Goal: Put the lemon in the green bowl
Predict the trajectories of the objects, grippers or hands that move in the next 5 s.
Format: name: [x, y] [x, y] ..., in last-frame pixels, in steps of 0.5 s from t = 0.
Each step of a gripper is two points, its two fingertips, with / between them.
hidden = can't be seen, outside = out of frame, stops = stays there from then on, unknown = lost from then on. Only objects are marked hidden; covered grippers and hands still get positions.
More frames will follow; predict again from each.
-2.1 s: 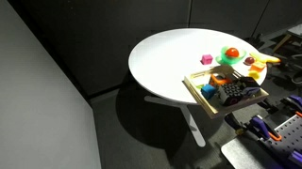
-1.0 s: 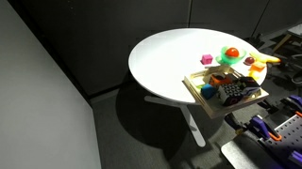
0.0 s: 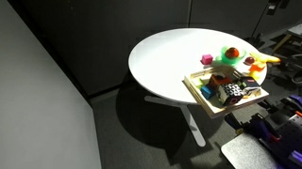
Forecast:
gripper: [283, 9]/[271, 15] [278, 21]/[267, 27] [271, 30]/[261, 36] [270, 32]/[260, 38] [270, 35]/[260, 41] [272, 48]/[262, 54] [271, 61]/[261, 67] [268, 68]/[258, 74] [265, 70]/[255, 76] [262, 70]/[252, 77] [259, 75]/[253, 79]

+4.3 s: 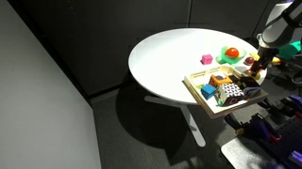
yellow lemon: [254, 75] [255, 74] [256, 72] [257, 70] [257, 59] [256, 50] [250, 47] [245, 45] [244, 48] [243, 51] [242, 53]
gripper: [263, 70]/[253, 76] [261, 72]/[252, 78] [259, 74]/[253, 78] [261, 69]/[256, 73] [262, 59]/[256, 62] [262, 49]/[255, 52] [256, 46]/[249, 49] [250, 45]/[242, 48] [251, 44]/[239, 48] [253, 44]/[242, 49] [261, 43]/[250, 47]

